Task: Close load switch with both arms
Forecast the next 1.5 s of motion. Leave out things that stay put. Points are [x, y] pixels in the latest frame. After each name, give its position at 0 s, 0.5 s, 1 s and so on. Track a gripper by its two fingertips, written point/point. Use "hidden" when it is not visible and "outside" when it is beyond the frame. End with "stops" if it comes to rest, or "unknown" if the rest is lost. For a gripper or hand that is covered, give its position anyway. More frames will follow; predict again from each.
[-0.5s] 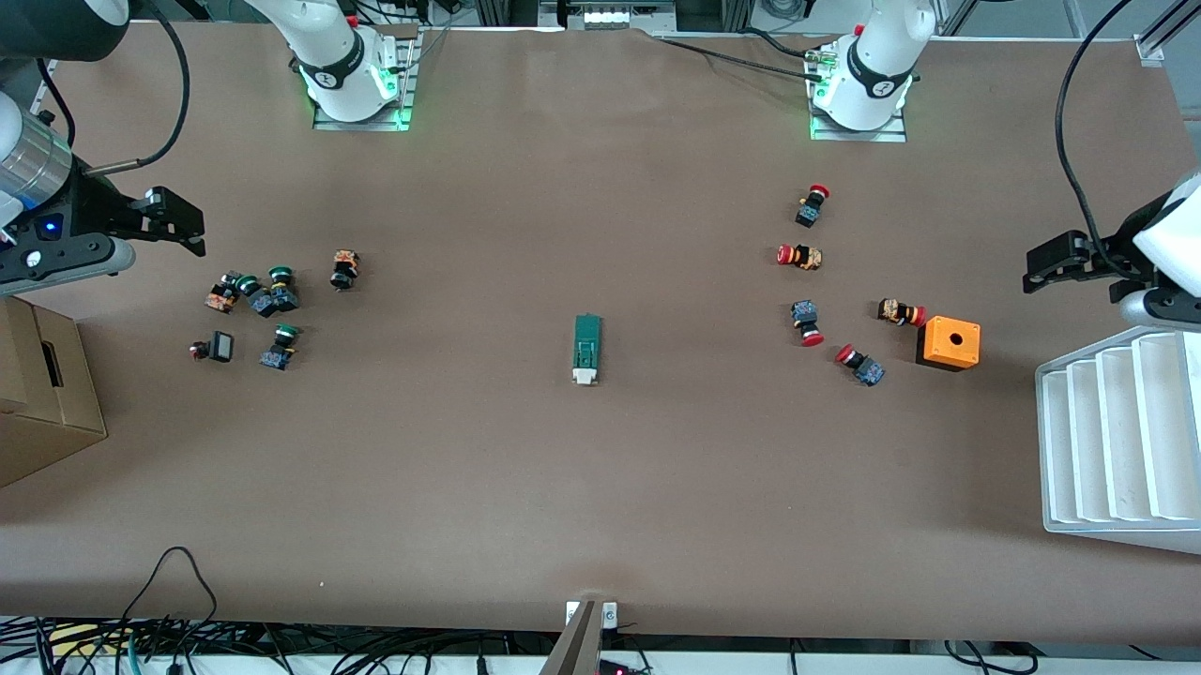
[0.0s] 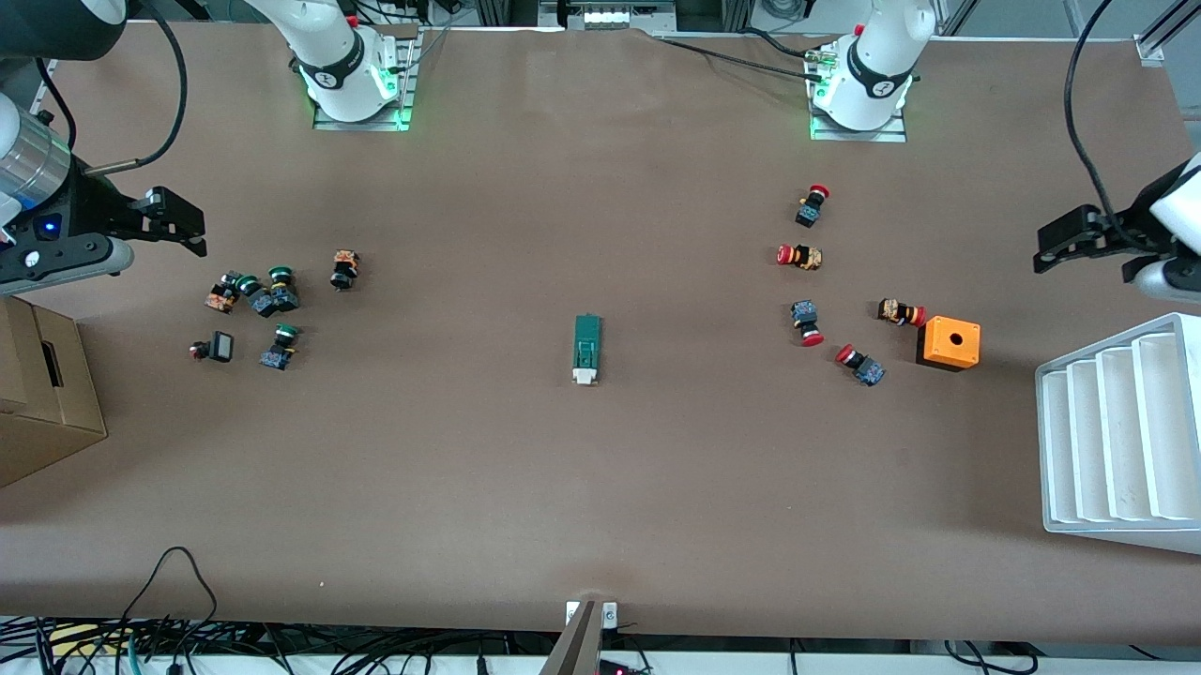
robot's left gripper: [1039, 266]/[1123, 275] [1086, 245]/[1172, 251] [1073, 239]/[1156, 242] [1072, 239]/[1155, 243]

